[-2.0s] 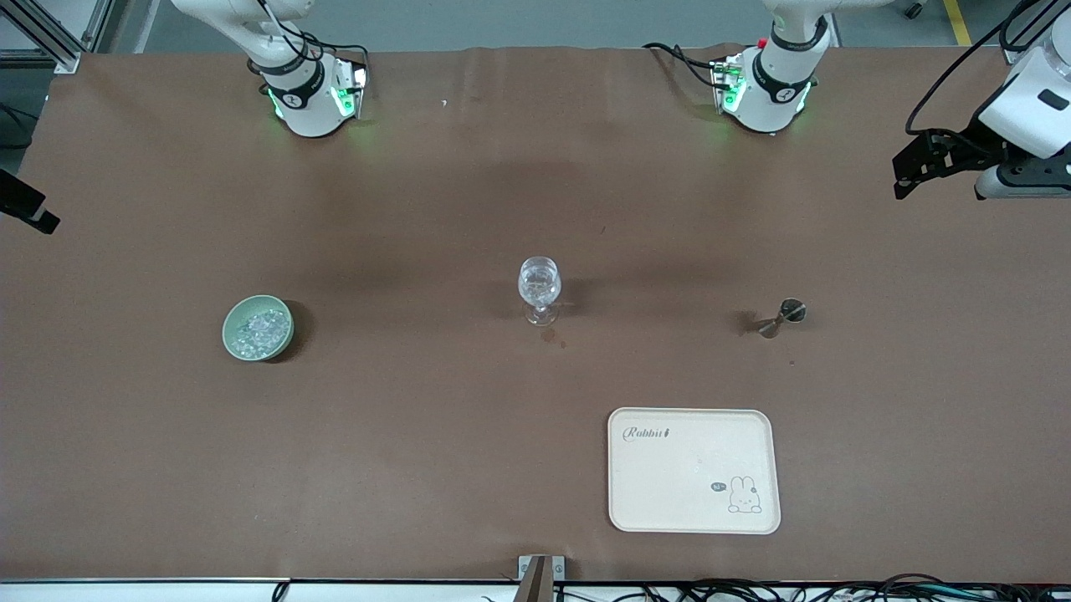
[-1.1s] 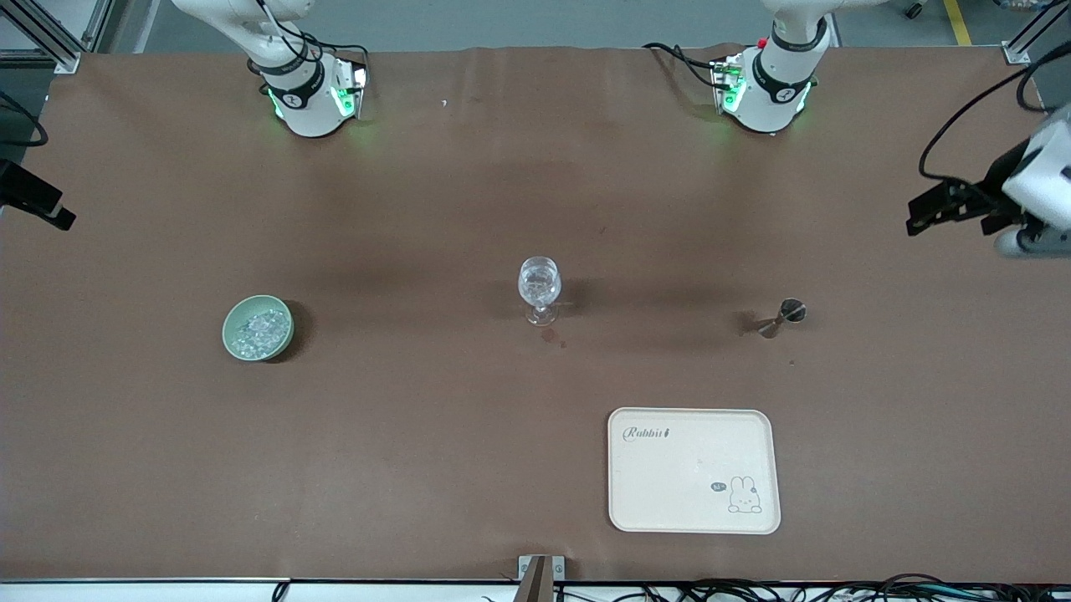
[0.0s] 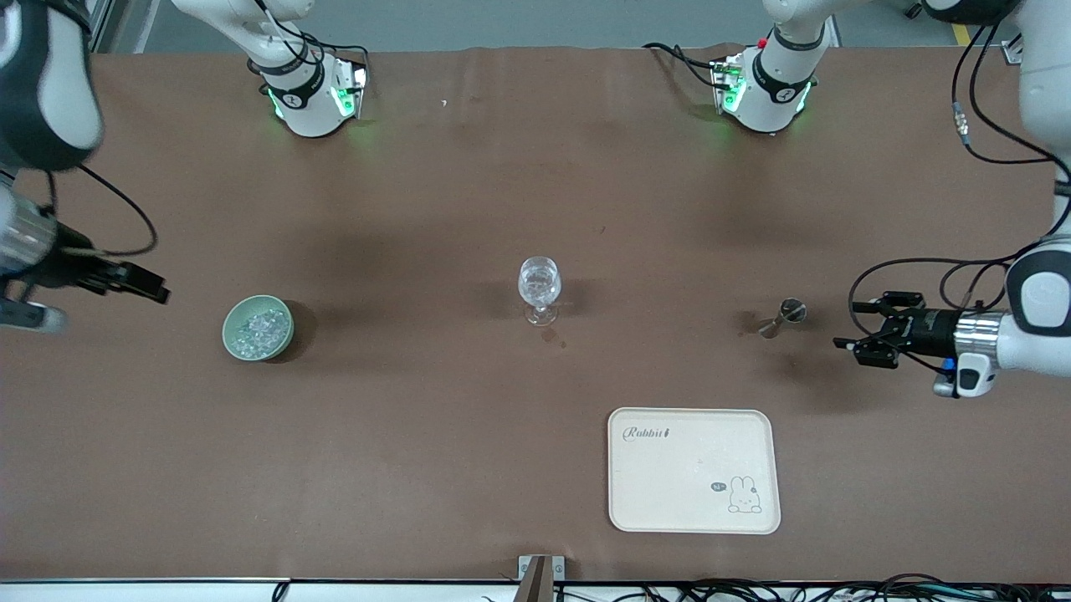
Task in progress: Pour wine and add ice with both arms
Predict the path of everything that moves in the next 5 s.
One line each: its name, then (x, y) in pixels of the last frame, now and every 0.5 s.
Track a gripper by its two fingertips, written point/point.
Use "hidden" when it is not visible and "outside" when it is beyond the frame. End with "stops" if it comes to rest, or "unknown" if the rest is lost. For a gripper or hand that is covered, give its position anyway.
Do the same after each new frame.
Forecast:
metal jigger: (783, 316) (783, 316) (783, 316) (783, 316) (783, 316) (760, 324) (703, 331) (630, 306) (573, 281) (561, 274) (560, 272)
robot's left gripper: (835, 342)/(851, 309) (800, 355)/(806, 321) (783, 346)/(790, 315) (774, 335)/(780, 309) (770, 328)/(774, 313) (754, 329)/(757, 320) (691, 343)/(695, 333) (630, 321)/(635, 311) (585, 301)/(590, 291) (575, 290)/(581, 280) (579, 292)/(584, 282)
robot's right gripper: (113, 293)/(169, 300) (200, 326)/(247, 327) (233, 328)/(265, 328) (243, 323)/(267, 323) (246, 325)/(268, 325) (249, 325)/(267, 325) (245, 326)/(257, 327) (178, 325)/(193, 327) (73, 248)/(92, 251) (39, 223)/(59, 226) (46, 222)/(65, 226)

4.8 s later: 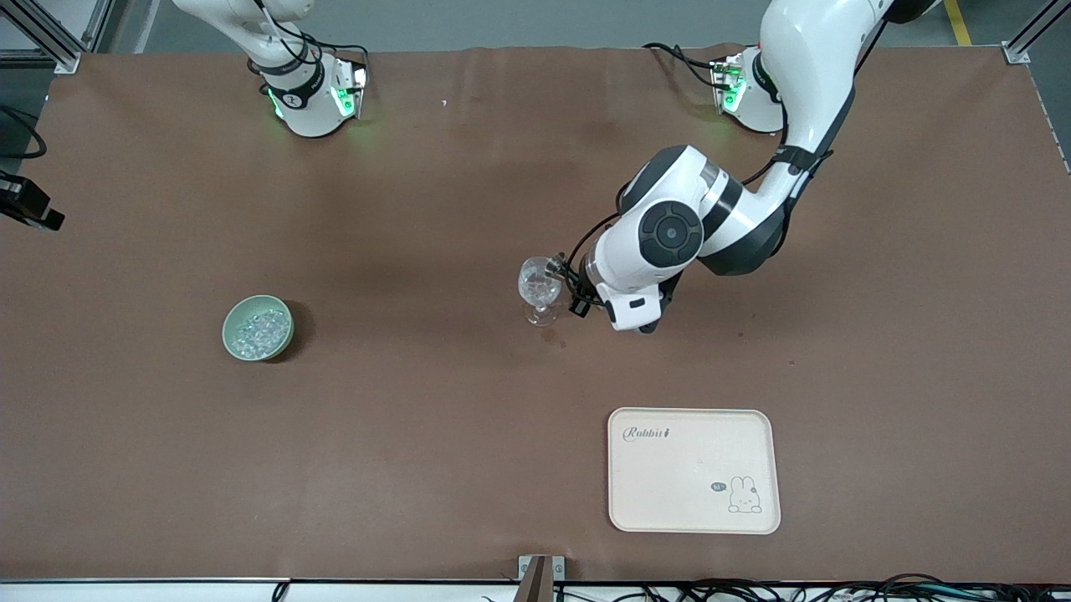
metal jigger: (561, 273) (559, 272) (556, 271) (555, 271) (569, 283) (603, 313) (698, 390) (730, 434) (737, 453) stops
robot's left gripper: (577, 290)/(582, 280) (577, 290)/(582, 280) (577, 292)/(581, 281) (574, 291)/(579, 281) (571, 290)/(576, 280) (603, 319)/(605, 307) (700, 402)/(699, 390) (725, 460)/(721, 449) (729, 465)/(724, 454) (735, 472)/(723, 444) (772, 456)/(766, 408)
robot's right gripper: (44, 223)/(63, 226) (47, 222)/(66, 225) (47, 222)/(66, 225) (47, 222)/(66, 225) (47, 222)/(66, 226) (90, 219)/(109, 222) (310, 211)/(328, 215) (454, 245)/(470, 249) (519, 264)/(533, 269) (527, 262)/(541, 267) (530, 265)/(544, 270)

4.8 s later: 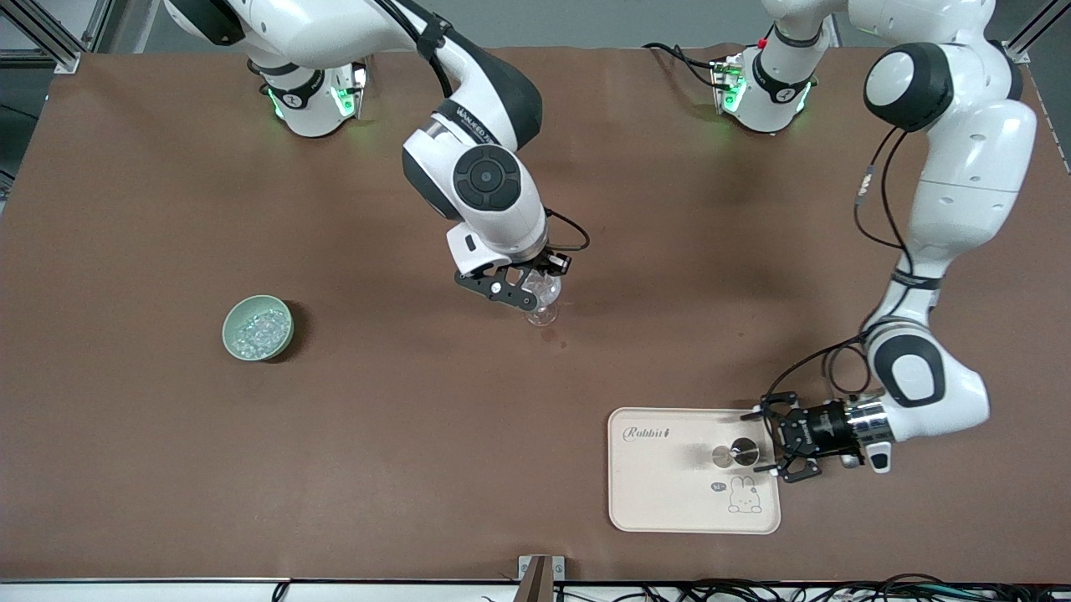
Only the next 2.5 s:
robot's left gripper: (755, 470)/(742, 422) (791, 440)/(801, 397) (836, 389)/(877, 362) (913, 302)/(983, 295) (903, 215)/(976, 211) (892, 171)/(963, 168)
robot's right gripper: (530, 264)/(544, 269) (530, 266)/(544, 271) (526, 266)/(547, 273) (498, 272)/(548, 290) (313, 265)/(371, 292) (53, 230)/(123, 248)

